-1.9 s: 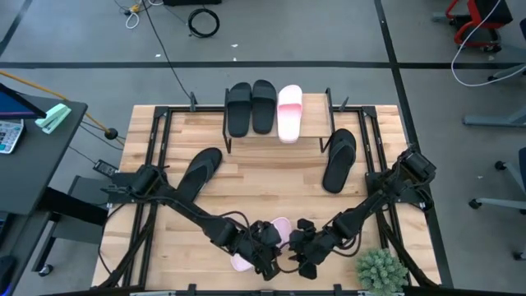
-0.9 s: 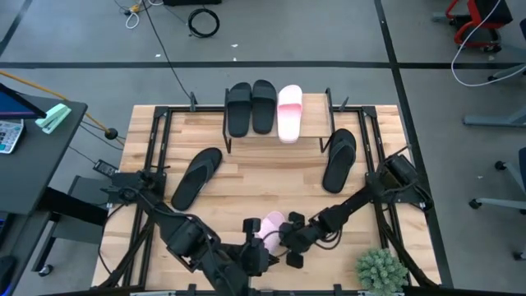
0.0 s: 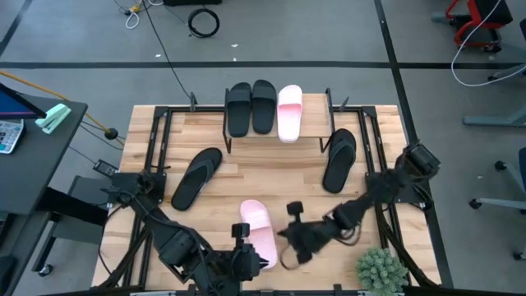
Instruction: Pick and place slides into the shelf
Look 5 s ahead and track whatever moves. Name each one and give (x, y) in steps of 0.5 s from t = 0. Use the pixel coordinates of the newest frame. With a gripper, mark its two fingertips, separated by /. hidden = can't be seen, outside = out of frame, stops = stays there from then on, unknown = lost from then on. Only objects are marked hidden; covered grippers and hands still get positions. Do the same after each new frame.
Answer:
pink slide: (259, 234) (259, 234) (259, 234) (259, 231) (260, 226) (264, 226) (298, 165) (304, 147) (310, 129) (316, 111) (309, 112)
robot's left gripper: (268, 262)/(268, 264) (270, 258)/(270, 261) (278, 240)/(278, 242) (277, 238)/(277, 241) (276, 238)/(276, 240) (274, 241)/(275, 242) (274, 244)/(274, 245) (274, 244)/(274, 244) (279, 232)/(279, 233) (281, 219)/(281, 220) (282, 218)/(282, 220)
robot's right gripper: (277, 233)/(277, 233) (272, 235)/(271, 229) (267, 234)/(264, 222) (263, 229)/(260, 219) (259, 216)/(258, 212) (262, 212)/(262, 211) (306, 149)/(307, 148) (334, 105)/(335, 105) (325, 101)/(326, 101) (320, 99)/(321, 99) (313, 104)/(314, 103)

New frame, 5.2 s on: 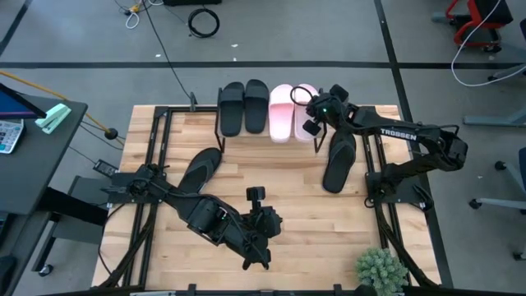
black flip-flop: (196, 178) (196, 178) (196, 178) (196, 178) (194, 175) (190, 171) (189, 171) (189, 171) (226, 173) (247, 171) (246, 164)
robot's left gripper: (282, 218)/(282, 219) (282, 218)/(282, 220) (249, 216)/(249, 217) (220, 215)/(222, 216) (201, 186)/(209, 192) (199, 176)/(206, 182) (198, 171)/(204, 176) (198, 173)/(201, 175) (235, 187)/(235, 187) (250, 177)/(250, 178) (250, 159)/(250, 159)
robot's right gripper: (313, 105)/(315, 102) (318, 107)/(324, 100) (320, 151)/(321, 144) (322, 197)/(321, 190) stops

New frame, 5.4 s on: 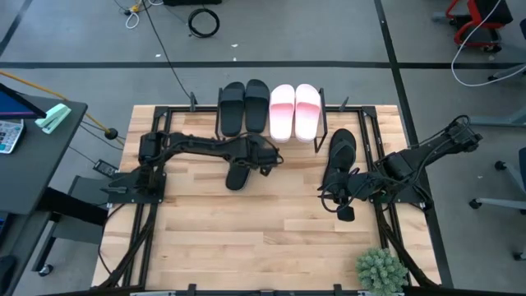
robot's left gripper: (250, 157)/(254, 159) (253, 172)/(260, 178) (276, 182)/(276, 183) (271, 163)/(271, 163) (255, 156)/(255, 156) (257, 150)/(257, 150) (262, 168)/(262, 168) (236, 185)/(236, 185) (217, 197)/(217, 197) (216, 185)/(216, 185) (225, 181)/(225, 181)

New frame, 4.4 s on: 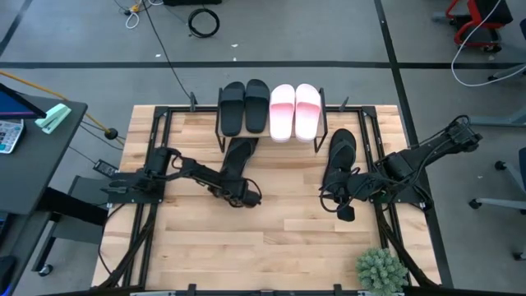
black flip-flop: (238, 155) (241, 154) (244, 154) (245, 152) (245, 148) (244, 143) stops
robot's left gripper: (215, 186)/(215, 186) (225, 182)/(225, 182) (233, 183)/(233, 183) (245, 185)/(246, 185) (244, 172)/(244, 172) (246, 168)/(247, 168) (260, 178)/(260, 179) (272, 173)/(272, 174) stops
robot's right gripper: (320, 197)/(319, 190) (319, 196)/(319, 190) (319, 196)/(319, 190) (319, 196)/(319, 190) (319, 196)/(319, 190) (322, 198)/(321, 192) (335, 202)/(337, 198) (345, 165)/(349, 163) (351, 152)/(359, 147) stops

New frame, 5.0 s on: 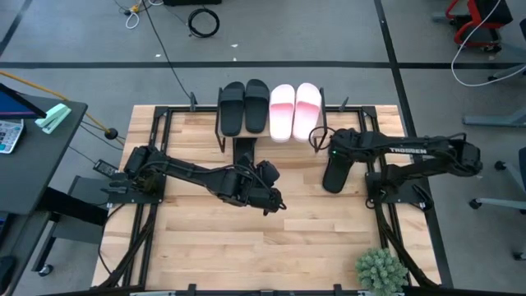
black flip-flop: (339, 160) (339, 160) (343, 168) (333, 182) (306, 206) (286, 198) (285, 191) stops
robot's left gripper: (272, 171)/(272, 172) (271, 171)/(272, 172) (272, 172)/(272, 173) (275, 181)/(275, 181) (272, 199)/(273, 200) (272, 200)/(272, 201) (271, 206)/(271, 207) (269, 215)/(269, 216) (265, 222)/(265, 222) stops
robot's right gripper: (349, 149)/(358, 145) (350, 147)/(355, 144) (355, 149)/(355, 149) (349, 170)/(350, 169) (307, 193)/(307, 193) (286, 181)/(286, 181) (285, 173)/(286, 172) (283, 173)/(286, 168) (299, 209)/(301, 204) (300, 229)/(300, 229) (296, 223)/(296, 223)

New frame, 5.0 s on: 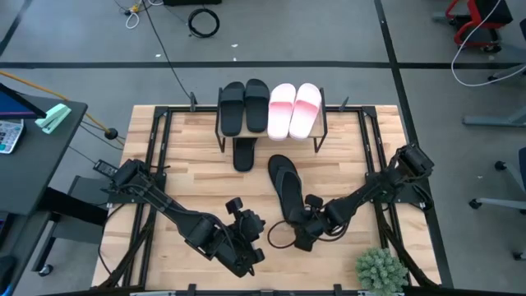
black flip-flop: (287, 189) (283, 178) (278, 158) (274, 148) (274, 143) stops
robot's left gripper: (265, 221)/(265, 223) (265, 220)/(266, 221) (266, 217)/(267, 217) (266, 217)/(267, 217) (266, 216)/(267, 217) (265, 220)/(265, 221) (226, 179)/(227, 180) (208, 183)/(209, 185) (228, 198)/(228, 200) (231, 166)/(231, 168) (211, 159)/(211, 161)
robot's right gripper: (296, 223)/(296, 223) (290, 205)/(290, 205) (282, 179)/(282, 179) (276, 166)/(276, 166) (269, 159)/(269, 159) (275, 215)/(275, 214) (311, 202)/(311, 201) (343, 193)/(343, 192) (363, 192)/(363, 192) (363, 183)/(362, 183) (362, 184)/(362, 183)

